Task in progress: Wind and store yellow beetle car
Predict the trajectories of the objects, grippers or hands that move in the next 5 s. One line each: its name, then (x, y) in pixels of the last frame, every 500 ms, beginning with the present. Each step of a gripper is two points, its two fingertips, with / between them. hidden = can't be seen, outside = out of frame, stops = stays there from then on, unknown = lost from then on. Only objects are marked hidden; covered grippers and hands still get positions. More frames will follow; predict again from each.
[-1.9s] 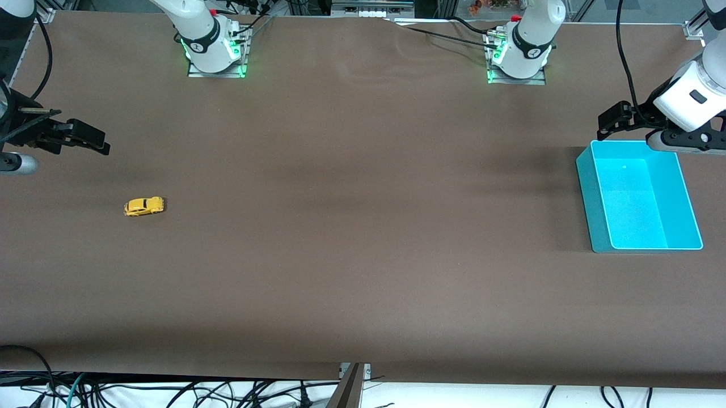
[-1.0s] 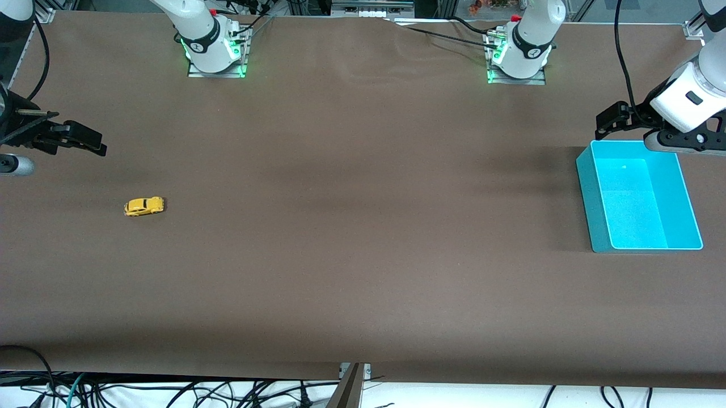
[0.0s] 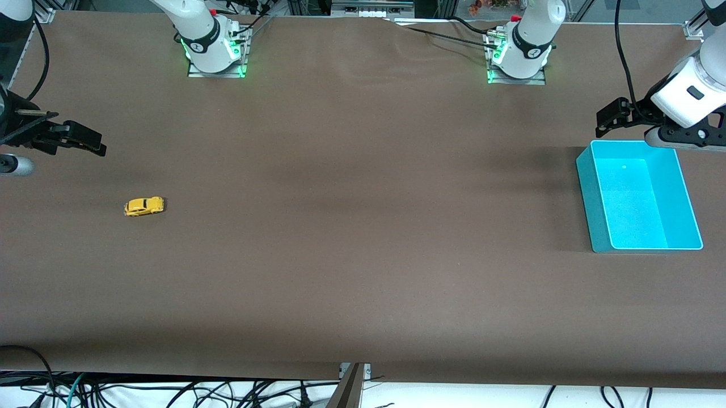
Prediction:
robot's right gripper: (57, 150)/(102, 151) (56, 150)/(101, 151) (52, 154)/(98, 150) (51, 184)/(88, 167) (81, 213)/(106, 186) (113, 231)/(122, 200) (114, 227)/(117, 197) (132, 224)/(132, 196) (145, 223)/(144, 196) stops

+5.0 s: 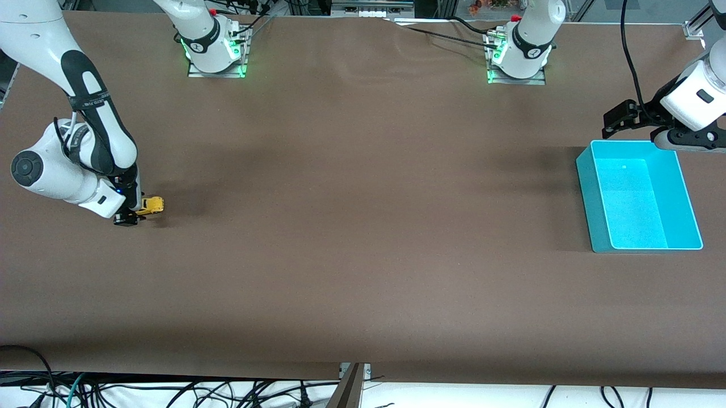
yellow toy beetle car: (144, 206) (144, 206) (143, 206) (142, 206) (132, 205) (118, 203) (105, 202) (92, 200) (91, 200) (112, 201) (201, 207)
robot's right gripper: (141, 219)/(140, 195) (142, 213)/(141, 200) (142, 213)/(142, 200) (141, 213)/(142, 200) (129, 212)/(130, 199) (114, 210)/(116, 197) (102, 208)/(104, 195) (87, 207)/(90, 194) (78, 206)/(81, 193) (80, 208)/(83, 190) (60, 223)/(65, 193)

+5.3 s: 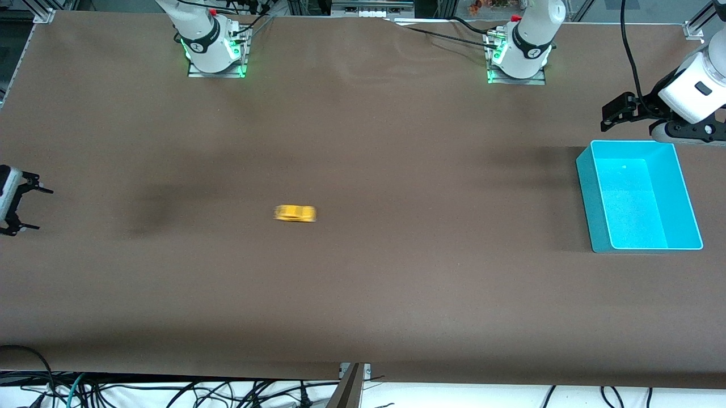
yellow toy beetle car: (295, 213) (450, 221) (563, 227) (567, 228) (567, 228) (567, 228) (567, 228) (567, 228) (567, 228) (570, 227) (583, 220)
robot's left gripper: (604, 126)/(648, 130) (605, 127)/(649, 130) (605, 126)/(649, 130) (604, 126)/(648, 130) (600, 152)/(641, 155) (587, 204)/(622, 216) (554, 202)/(577, 225) (561, 213)/(570, 241) (560, 215)/(567, 243) (563, 223)/(567, 238) (573, 208)/(578, 223)
robot's right gripper: (38, 226)/(51, 194) (33, 231)/(60, 200) (58, 214)/(94, 194) (81, 182)/(122, 171) (85, 163)/(128, 153) (47, 157)/(97, 150) (36, 146)/(87, 142) (41, 141)/(90, 140) (51, 144)/(98, 142) stops

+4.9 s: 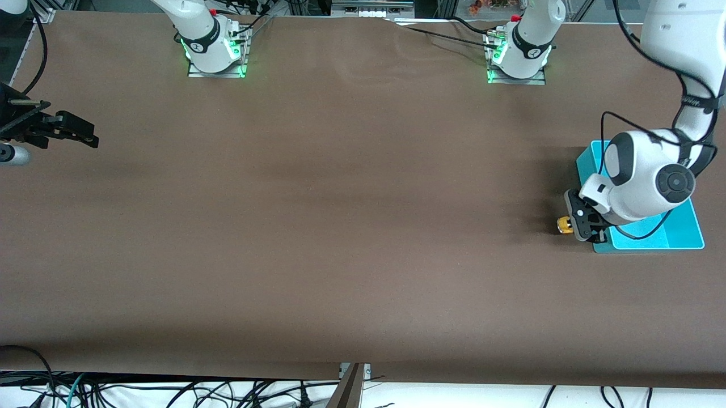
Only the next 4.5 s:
yellow toy beetle car: (576, 226) (606, 203) (631, 183) (624, 180) (617, 177) stops
robot's left gripper: (572, 216)/(576, 231) (586, 180)/(591, 196) (635, 175)/(638, 191) (616, 173)/(618, 186) (605, 171)/(607, 188) (622, 172)/(628, 201) (648, 176)/(658, 208) (631, 165)/(639, 195) (617, 156)/(645, 183) (587, 135)/(628, 147)

